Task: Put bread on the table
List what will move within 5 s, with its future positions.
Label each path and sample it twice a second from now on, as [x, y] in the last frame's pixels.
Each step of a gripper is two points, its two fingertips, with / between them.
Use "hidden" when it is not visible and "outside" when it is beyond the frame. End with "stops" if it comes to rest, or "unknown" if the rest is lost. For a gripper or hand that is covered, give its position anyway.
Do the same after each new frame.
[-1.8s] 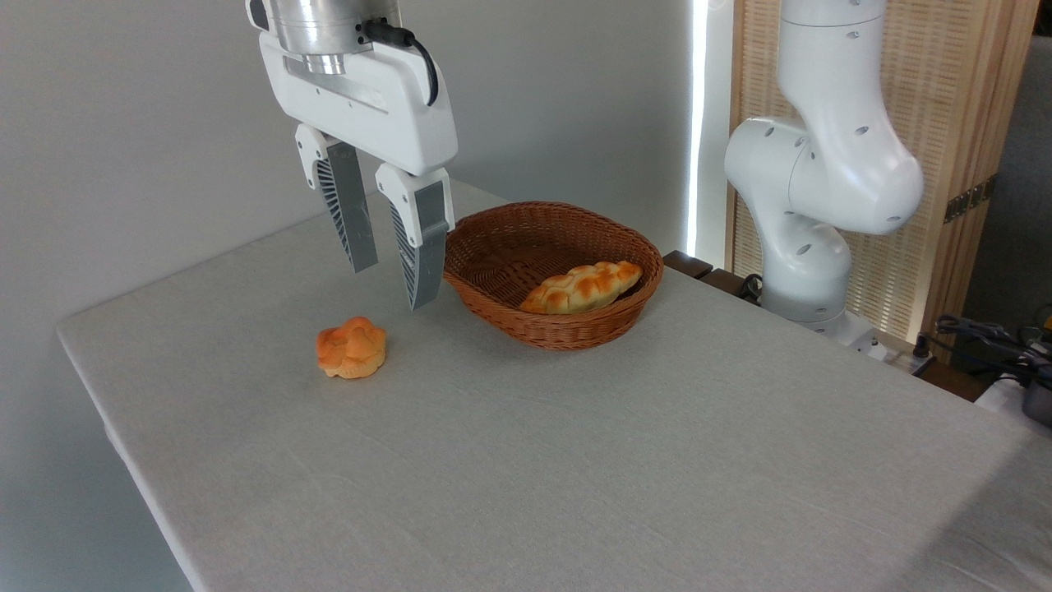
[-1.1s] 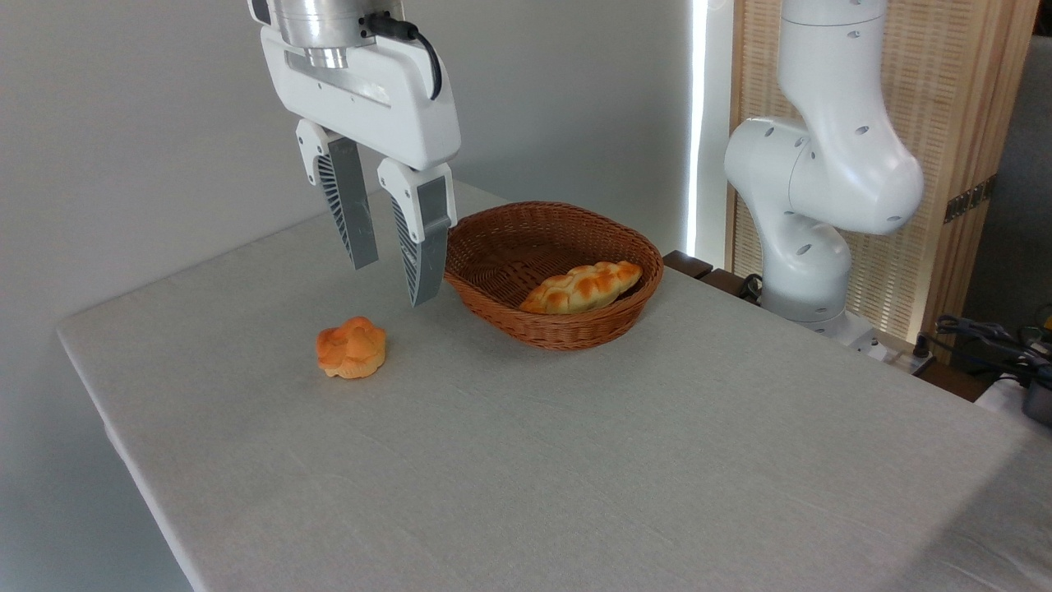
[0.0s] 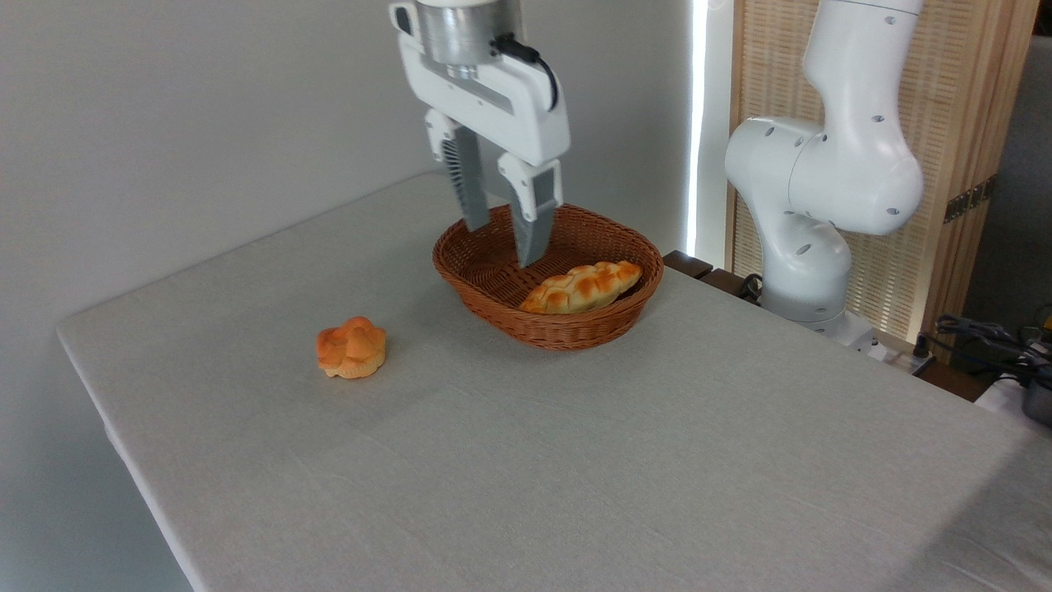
long braided bread: [580, 289] [580, 289] [580, 289] [582, 291] [585, 292] [587, 293] [557, 261] [516, 240] [475, 268] [439, 333] [428, 372]
robot gripper: [478, 227]/[531, 263] [523, 233]/[564, 270] [539, 255]/[577, 288] [551, 267]/[581, 294] [562, 279]/[586, 300] [574, 291]/[590, 306] [546, 253]/[562, 265] [507, 230]/[525, 241] [467, 256]/[486, 269] [431, 319]/[451, 335] [415, 347]/[441, 369]

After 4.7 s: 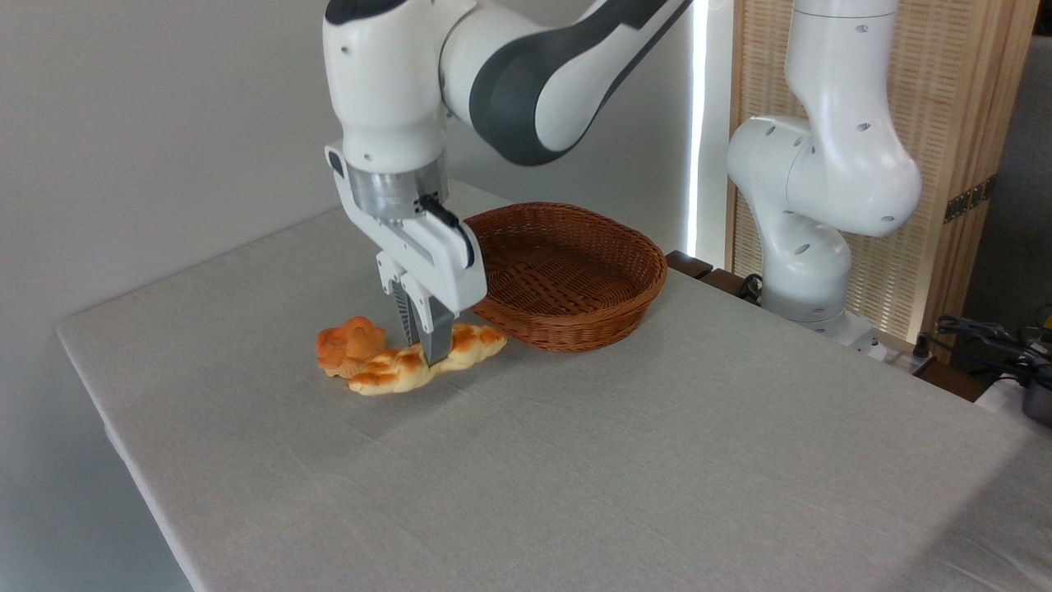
long braided bread: [426, 360] [430, 379] [434, 398] [436, 407] [435, 406] [440, 411] stops
robot gripper: [418, 345]/[439, 362] [413, 347]/[443, 373] [409, 349]/[447, 385] [406, 348]/[449, 390] [399, 343]/[444, 386] [376, 311]/[422, 354] [357, 287]/[401, 329] [355, 289]/[396, 329] [359, 294]/[401, 334] [366, 304]/[416, 342] [370, 287]/[424, 326]

